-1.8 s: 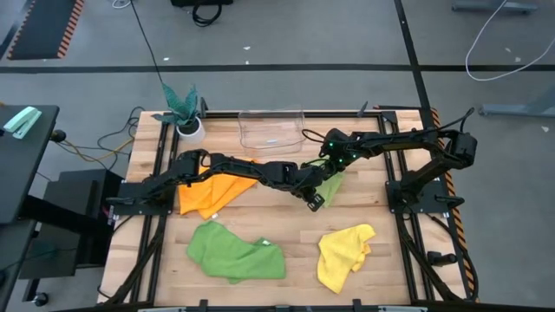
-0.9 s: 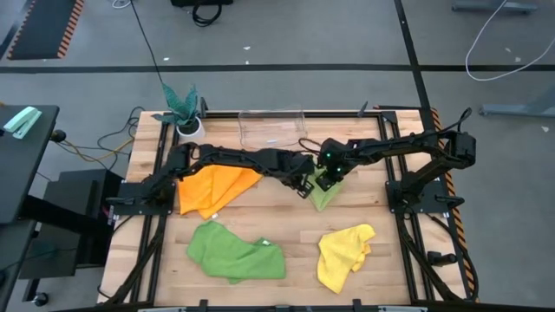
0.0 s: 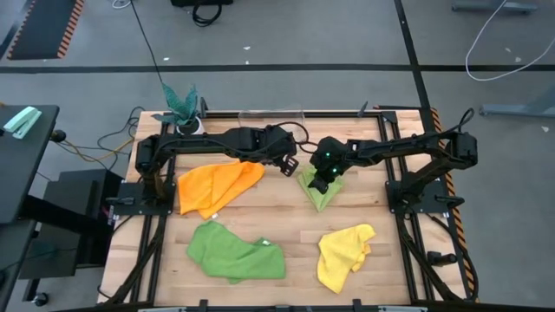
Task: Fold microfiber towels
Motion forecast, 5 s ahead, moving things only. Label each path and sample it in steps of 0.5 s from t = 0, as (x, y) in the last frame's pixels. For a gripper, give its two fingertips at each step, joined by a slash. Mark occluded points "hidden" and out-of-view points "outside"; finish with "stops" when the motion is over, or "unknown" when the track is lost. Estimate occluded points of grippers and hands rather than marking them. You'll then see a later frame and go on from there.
light green microfiber towel: (320, 186) (319, 186) (314, 187) (308, 189) (308, 189) (304, 190) stops
robot's left gripper: (280, 153)/(281, 153) (278, 153)/(279, 154) (278, 153)/(279, 154) (278, 153)/(279, 154) (278, 154)/(279, 154) (277, 154)/(278, 154) (267, 139)/(268, 139) (264, 137)/(265, 138) (263, 138)/(264, 138) (256, 143)/(257, 143) (255, 142)/(256, 143)
robot's right gripper: (310, 186)/(310, 186) (335, 184)/(335, 184) (326, 186)/(326, 186) (311, 188)/(311, 188) (321, 184)/(321, 184) (316, 190)/(316, 190) (304, 192)/(304, 192) (296, 190)/(296, 190) (282, 195)/(282, 195) (313, 181)/(313, 181) (308, 189)/(308, 189)

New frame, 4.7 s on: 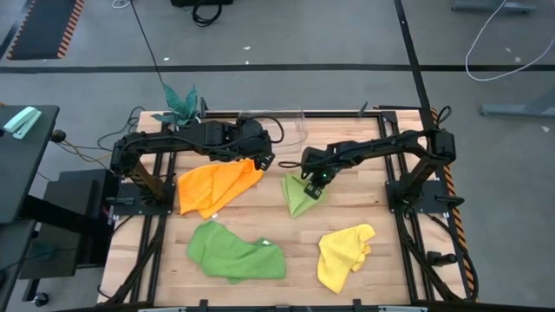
light green microfiber towel: (303, 192) (302, 192) (297, 197) (292, 199) (287, 202) (283, 203) stops
robot's right gripper: (312, 187)/(312, 187) (308, 188)/(308, 188) (298, 198)/(298, 198) (284, 202)/(284, 202) (266, 207)/(266, 207) (259, 195)/(259, 195) (281, 193)/(281, 191) (283, 188)/(284, 182) (287, 194)/(288, 187) (283, 192)/(284, 186) (290, 179)/(291, 177)

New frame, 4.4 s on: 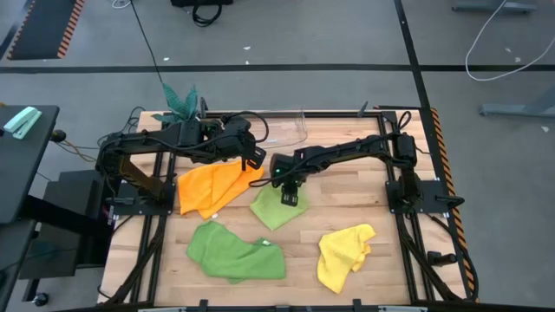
light green microfiber towel: (280, 203) (281, 202) (283, 200) (284, 199) (284, 199) (284, 199) (284, 199) (286, 199) (287, 199) (290, 196) (297, 188)
robot's left gripper: (251, 138)/(251, 139) (251, 138)/(251, 139) (236, 157)/(238, 158) (247, 199)/(249, 200) (257, 216)/(259, 216) (254, 212)/(259, 211) (261, 219)/(267, 217) (269, 220)/(277, 217) (268, 219)/(275, 216) (271, 207)/(278, 203) (277, 201)/(283, 198)
robot's right gripper: (283, 193)/(284, 187) (288, 181)/(289, 179) (295, 172)/(296, 170) (307, 162)/(307, 159) (322, 150)/(323, 147) (328, 151)/(328, 148) stops

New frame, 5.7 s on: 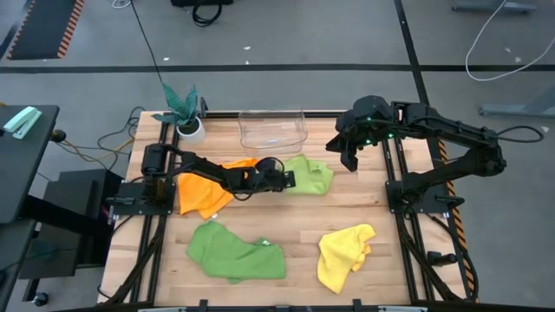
light green microfiber towel: (306, 176) (307, 176) (306, 177) (305, 178) (303, 179) (302, 179) (302, 183) (302, 187) (303, 191) stops
robot's left gripper: (291, 180)/(291, 180) (292, 182)/(293, 182) (299, 175)/(299, 175) (289, 179)/(290, 179) (286, 182)/(287, 182) (280, 185)/(283, 185) (283, 192)/(287, 192) (281, 200)/(285, 201) (274, 198)/(278, 199) (278, 193)/(283, 193) (276, 188)/(283, 188)
robot's right gripper: (326, 150)/(326, 147) (326, 150)/(326, 147) (322, 153)/(323, 150) (323, 155)/(324, 153) (319, 174)/(320, 172) (320, 176)/(321, 174) (319, 185)/(320, 183) (322, 195)/(322, 195) (323, 200)/(323, 200) stops

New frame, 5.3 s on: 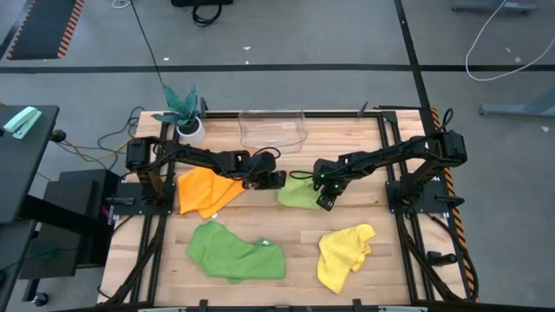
light green microfiber towel: (301, 192) (301, 192) (301, 191) (302, 190) (304, 189) (305, 189) (307, 190) (309, 191) (310, 193) (310, 195) (312, 197)
robot's left gripper: (275, 188)/(281, 188) (275, 192)/(282, 191) (276, 190)/(283, 189) (283, 187)/(286, 186) (292, 182)/(292, 182) (299, 183)/(299, 183) (294, 186)/(295, 187) (297, 187)/(297, 187) (298, 193)/(298, 193) (298, 192)/(298, 192) (304, 194)/(304, 195)
robot's right gripper: (323, 200)/(323, 199) (322, 200)/(322, 199) (320, 200)/(320, 199) (322, 200)/(322, 199) (323, 200)/(323, 200) (325, 197)/(326, 197) (325, 183)/(326, 182) (322, 179)/(324, 177) (316, 177)/(318, 174) (324, 182)/(327, 179) (325, 185)/(328, 183)

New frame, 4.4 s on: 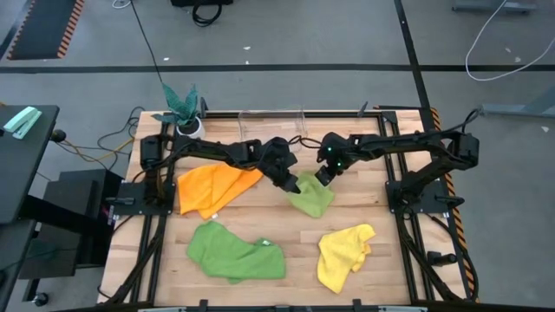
robot's left gripper: (299, 192)/(299, 192) (306, 195)/(306, 195) (304, 198)/(304, 198) (311, 187)/(311, 188) (306, 191)/(306, 192) (298, 183)/(298, 184) (300, 190)/(301, 190) (300, 192)/(301, 192) (300, 193)/(301, 193) (299, 185)/(300, 186) (291, 180)/(295, 182)
robot's right gripper: (320, 179)/(323, 177) (324, 186)/(328, 183) (324, 182)/(328, 180) (322, 175)/(325, 173) (327, 170)/(331, 168) (327, 187)/(330, 185) (320, 198)/(322, 196) (323, 197)/(323, 197) (323, 190)/(324, 190) stops

